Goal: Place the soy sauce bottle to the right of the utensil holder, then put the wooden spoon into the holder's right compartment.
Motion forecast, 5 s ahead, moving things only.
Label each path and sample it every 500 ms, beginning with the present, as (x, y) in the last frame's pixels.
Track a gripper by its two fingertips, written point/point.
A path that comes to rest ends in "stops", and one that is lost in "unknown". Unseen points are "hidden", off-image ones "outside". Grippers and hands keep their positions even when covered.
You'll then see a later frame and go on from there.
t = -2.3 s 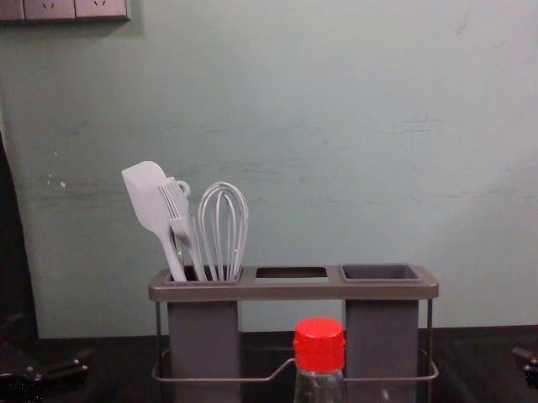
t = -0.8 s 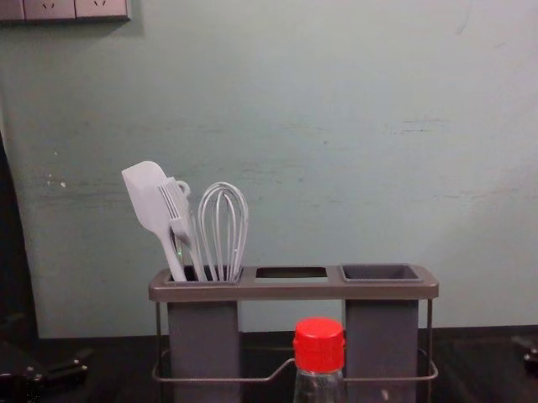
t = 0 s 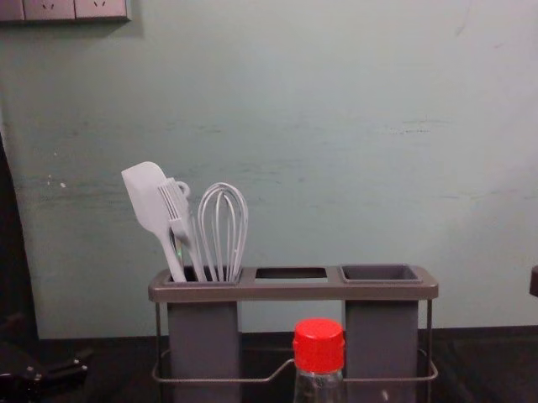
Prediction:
soy sauce bottle with red cap: (319, 363) (319, 363) (319, 363) (319, 363) (319, 363) (319, 363) (318, 364) (422, 356) (527, 348) (527, 339) (503, 331)
robot's right gripper: (535, 280)/outside (441, 339)/(470, 289) outside/(357, 343) (288, 389)/(325, 329) (287, 385)/(323, 329) (295, 369)/(315, 339) (299, 365)/(313, 343) (383, 292)/(397, 276) outside outside (487, 256)/(502, 249)

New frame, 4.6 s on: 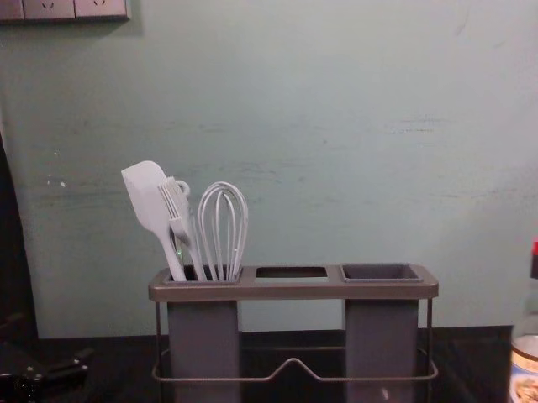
soy sauce bottle with red cap: (527, 338) (497, 329) (479, 327) (468, 329) (467, 332) stops
robot's right gripper: (535, 265)/outside (480, 258)/(495, 251) (466, 260)/(481, 254) (451, 267)/(466, 260) (452, 272)/(467, 264) (454, 273)/(469, 265) (448, 274)/(472, 262) (441, 279)/(481, 259) (452, 266)/(492, 246) (487, 225)/(534, 204) (503, 218)/outside

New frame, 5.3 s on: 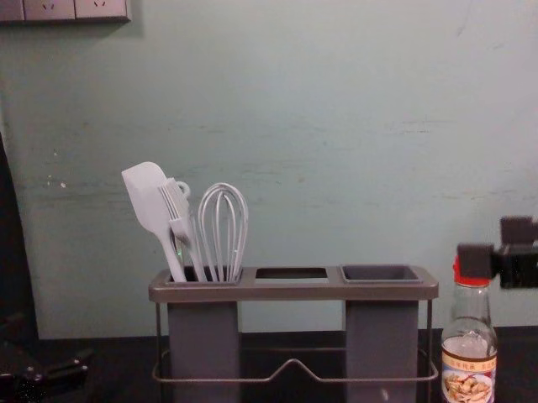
robot's right gripper: (461, 267)/(501, 235) outside/(487, 375) outside outside outside outside outside outside outside outside outside

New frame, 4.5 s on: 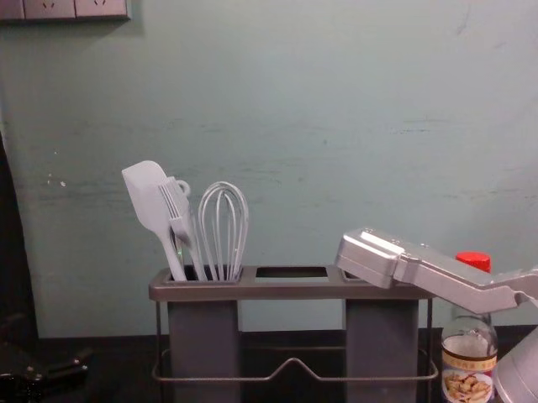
wooden spoon: hidden hidden hidden hidden hidden (386, 388) (390, 359) (397, 310) (401, 248) (385, 158) (372, 110)
robot's right gripper: outside outside outside outside outside outside (350, 378)/(388, 329) (341, 274)/(382, 229) (335, 167)/(379, 130) (330, 38)/(378, 15) (327, 31)/(371, 15)

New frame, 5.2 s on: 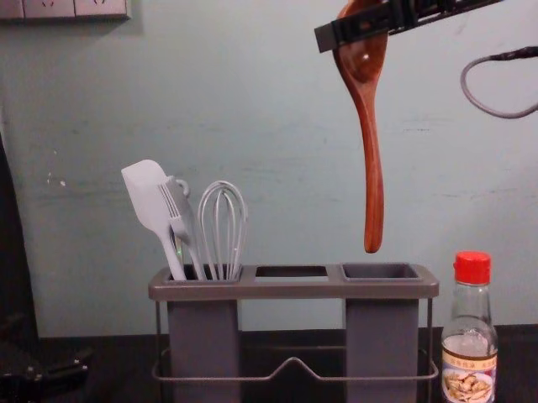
wooden spoon: (367, 116) (365, 134) (371, 157) (376, 185) (373, 228) (368, 261) (369, 272) (370, 283) (378, 286) (388, 287) (399, 288)
robot's right gripper: (323, 42)/(365, 26) (322, 65)/(361, 49) (328, 85)/(366, 68) (329, 120)/(366, 99) (331, 167)/(368, 141) (333, 202)/(370, 175) (337, 222)/(373, 195) (337, 225)/(373, 198) (335, 227)/(377, 195) (334, 227)/(377, 194) (343, 215)/(389, 175)

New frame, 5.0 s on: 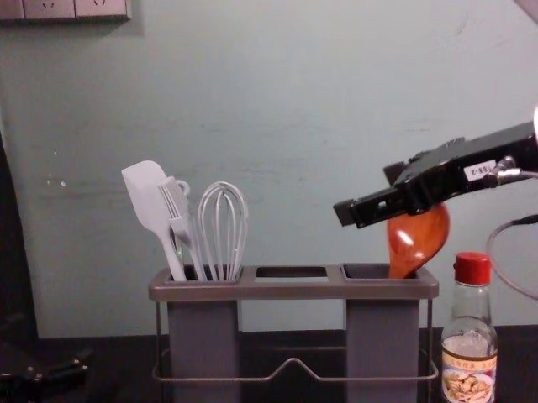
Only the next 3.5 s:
robot's right gripper: (343, 215)/(389, 175) (373, 180)/(427, 136) (422, 213)/(491, 168) (492, 309)/outside (522, 340)/outside (519, 353)/outside stops

